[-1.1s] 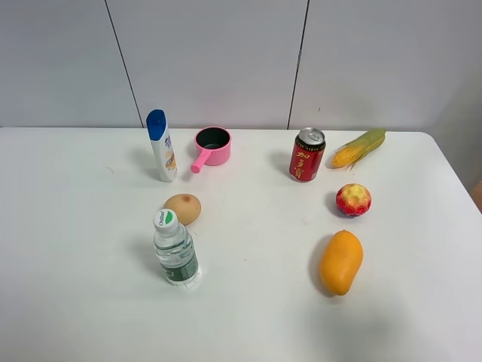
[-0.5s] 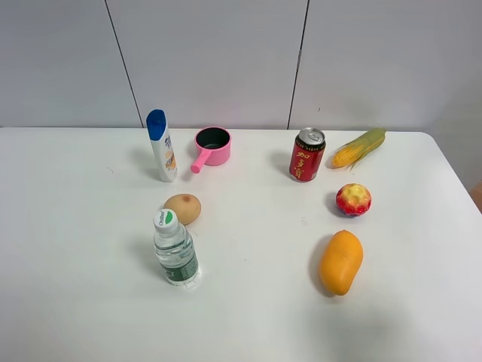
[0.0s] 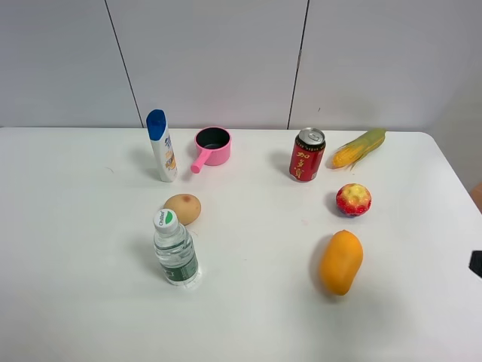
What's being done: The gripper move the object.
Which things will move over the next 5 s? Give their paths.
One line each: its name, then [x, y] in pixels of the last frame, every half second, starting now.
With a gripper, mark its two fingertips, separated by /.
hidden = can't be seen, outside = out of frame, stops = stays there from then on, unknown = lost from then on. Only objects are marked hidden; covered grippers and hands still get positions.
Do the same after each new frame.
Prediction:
orange mango: [341, 262] [341, 262] [341, 262] [341, 262] [336, 260] [331, 258] [347, 228] [371, 179] [395, 126] [364, 114] [322, 125]
black robot gripper: outside outside outside [331, 245]/[376, 262] [326, 239]/[365, 252] [321, 232]/[355, 241] [343, 202]/[374, 213] [368, 154]/[400, 164] [391, 103]/[423, 110] [358, 95]/[385, 99] [315, 109]/[340, 110]

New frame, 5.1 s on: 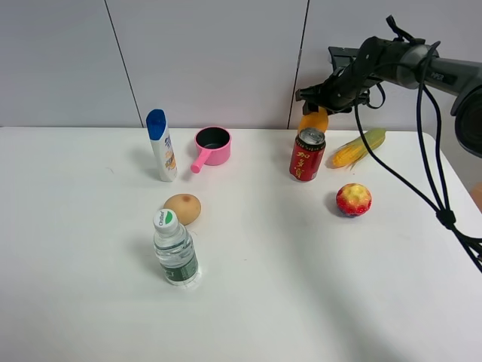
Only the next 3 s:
black robot gripper: [305, 112]/[329, 113] [311, 94]/[342, 96] [318, 76]/[355, 78] [323, 61]/[365, 64] outside outside outside

